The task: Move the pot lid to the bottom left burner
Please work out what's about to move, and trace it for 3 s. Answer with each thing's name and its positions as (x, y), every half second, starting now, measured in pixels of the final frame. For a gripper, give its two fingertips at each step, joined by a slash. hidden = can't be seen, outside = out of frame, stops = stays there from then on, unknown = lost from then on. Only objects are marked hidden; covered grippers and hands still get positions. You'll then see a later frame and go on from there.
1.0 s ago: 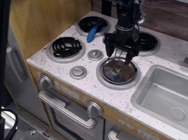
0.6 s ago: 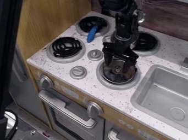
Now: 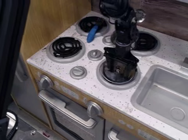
round metal pot lid: (118, 71) (117, 69) (107, 58) (87, 53) (74, 52) (72, 48) (69, 44)
black robot gripper: (110, 69)/(126, 76) (112, 69)/(119, 71) (103, 57)/(110, 59) (84, 54)/(90, 55) (70, 54)/(77, 54) (68, 50)/(75, 50) (65, 46)/(73, 45)

